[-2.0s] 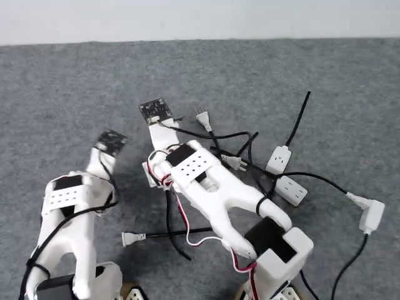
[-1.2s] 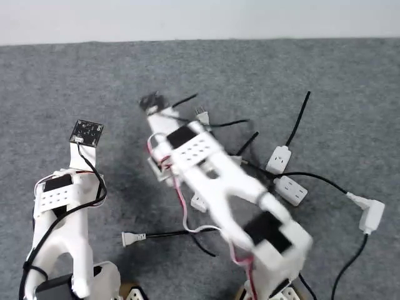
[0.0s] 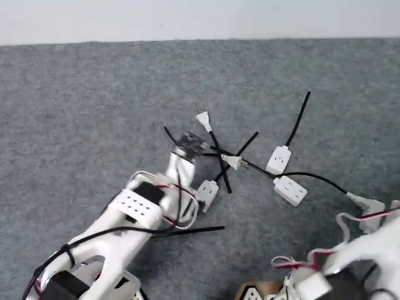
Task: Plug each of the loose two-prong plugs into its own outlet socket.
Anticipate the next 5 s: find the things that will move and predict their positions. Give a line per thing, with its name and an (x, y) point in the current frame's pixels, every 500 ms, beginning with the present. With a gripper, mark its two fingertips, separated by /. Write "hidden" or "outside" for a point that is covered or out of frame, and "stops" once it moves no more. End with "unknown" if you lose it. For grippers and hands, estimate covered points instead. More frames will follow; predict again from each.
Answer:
white outlet socket with straight black cord: (222, 173) (222, 173) (222, 173) (211, 170) (184, 163) (187, 165) stops
white two-prong plug with curved black cord: (208, 153) (208, 153) (208, 154) (201, 152) (182, 145) (181, 144) (181, 144) (181, 144) (181, 144) (180, 144) (207, 141)
white two-prong plug with black cord: (216, 147) (216, 147) (216, 147) (209, 146) (192, 144) stops
left gripper: (176, 197)/(196, 206) (190, 193)/(209, 203) (196, 191)/(212, 201) (187, 190)/(202, 198) (165, 190)/(182, 192) (172, 191)/(191, 194) (171, 200)/(199, 211) (117, 186)/(150, 184) (103, 183)/(137, 178) stops
right gripper: outside outside outside outside (335, 140)/(345, 142) (261, 135)/(274, 133) (246, 136)/(266, 130) (226, 148)/(247, 136) (207, 158)/(226, 145) (200, 160)/(213, 151) (223, 154)/(232, 147)

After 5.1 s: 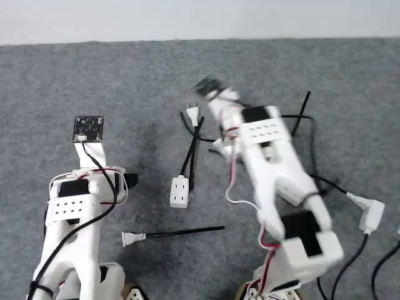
white two-prong plug with curved black cord: (216, 140) (250, 164) (249, 169) (249, 173) (249, 174) hidden (247, 187) (247, 161) (214, 150) (173, 145) (163, 148)
white two-prong plug with black cord: (194, 143) (206, 144) stops
left gripper: (103, 184)/(136, 179) (103, 184)/(136, 179) (103, 184)/(136, 179) (103, 184)/(136, 179) (103, 184)/(136, 179) (103, 184)/(136, 179) (103, 184)/(136, 179) (107, 183)/(130, 181) (117, 190)/(134, 191) (128, 199)/(142, 203) (128, 205)/(140, 209)
right gripper: (231, 152)/(239, 145) (265, 178)/(275, 173) (260, 191)/(269, 185) (259, 194)/(268, 188) (260, 196)/(269, 189) (260, 198)/(269, 191) (260, 200)/(269, 193) (262, 184)/(271, 177) (236, 181)/(244, 173) (203, 182)/(211, 175) (185, 184)/(193, 177)

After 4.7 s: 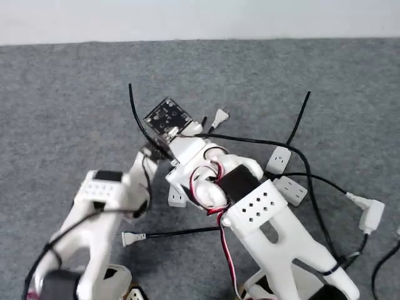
white two-prong plug with curved black cord: (156, 142) (168, 151) (176, 156) (177, 155) (178, 158) (179, 162) (181, 167) (182, 168) (180, 166) (179, 165) (181, 158)
left gripper: (132, 203)/(145, 208) (125, 205)/(136, 209) (118, 205)/(128, 208) (114, 201)/(124, 204) (114, 201)/(124, 204) (114, 201)/(124, 204) (114, 201)/(124, 204) (114, 201)/(124, 204) (114, 201)/(124, 203) (109, 197)/(119, 199) (102, 193)/(113, 194)
right gripper: (189, 182)/(198, 175) (182, 185)/(190, 178) (178, 186)/(186, 179) (179, 185)/(187, 178) (180, 187)/(188, 180) (180, 190)/(188, 183) (181, 195)/(190, 188) (182, 196)/(190, 189) (179, 198)/(187, 192) (173, 200)/(182, 194) (172, 195)/(181, 190)

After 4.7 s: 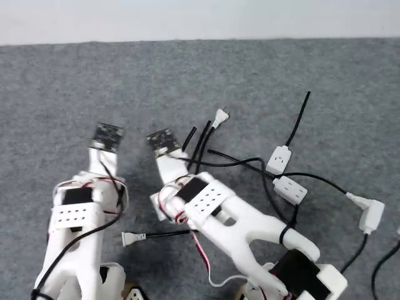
white outlet socket with straight black cord: (188, 171) (188, 167) (189, 163) hidden hidden hidden hidden (371, 187) (371, 187) (371, 189) (355, 204)
white two-prong plug with curved black cord: (179, 166) (183, 153) (186, 141) (255, 124) (309, 109) hidden hidden (300, 180) stops
white two-prong plug with black cord: (206, 145) (205, 144) (205, 143) (244, 142) (279, 148) (301, 185) (306, 194) (304, 194) (304, 195) (303, 193) (285, 183)
left gripper: (105, 195)/(116, 197) (99, 191)/(111, 193) (94, 187)/(106, 189) (99, 187)/(117, 188) (114, 187)/(138, 187) (168, 182)/(195, 182) (194, 186)/(222, 188) (186, 188)/(216, 190) (181, 189)/(212, 190) stops
right gripper: (170, 201)/(179, 195) (172, 191)/(182, 186) (175, 181)/(186, 177) (230, 176)/(240, 174) (286, 179)/(296, 178) (349, 206)/(359, 209) (368, 212)/(382, 217) (333, 195)/(354, 196) (303, 191)/(324, 186) (293, 191)/(302, 187) (282, 185)/(289, 181)

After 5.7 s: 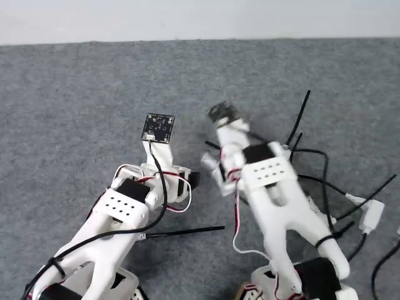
white two-prong plug with black cord: (234, 191) (234, 204) (234, 204) (234, 204) (234, 204) (234, 204) (234, 204) (234, 204) (234, 204) (234, 205) (237, 203)
white outlet socket with black cord: (254, 173) (254, 173) (249, 177) (241, 175) (231, 170) (221, 165) stops
left gripper: (167, 182)/(198, 179) (167, 182)/(198, 179) (167, 182)/(198, 179) (164, 182)/(195, 179) (159, 183)/(191, 180) (154, 184)/(186, 181) (148, 184)/(179, 181) (141, 184)/(171, 182) (136, 184)/(165, 182) stops
right gripper: (234, 188)/(241, 184) (261, 189)/(277, 178) (261, 197)/(277, 186) (251, 197)/(267, 187) (234, 193)/(250, 183) (217, 189)/(234, 179) (229, 198)/(244, 187) (249, 211)/(261, 197) (264, 221)/(274, 205) (263, 220)/(270, 207) (265, 215)/(269, 209)

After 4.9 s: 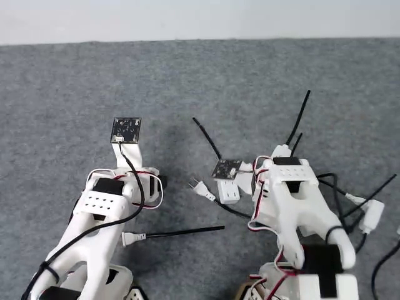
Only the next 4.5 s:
white two-prong plug with black cord: (233, 206) (251, 189) (269, 191) (286, 193) (296, 194) stops
right gripper: (263, 220)/(266, 214) (275, 195)/(278, 189) (275, 168)/(281, 159) (274, 141)/(284, 130) (277, 133)/(290, 126) (282, 154)/(296, 158) (281, 176)/(295, 185) (280, 185)/(289, 201) (280, 186)/(287, 198) (278, 187)/(283, 195)

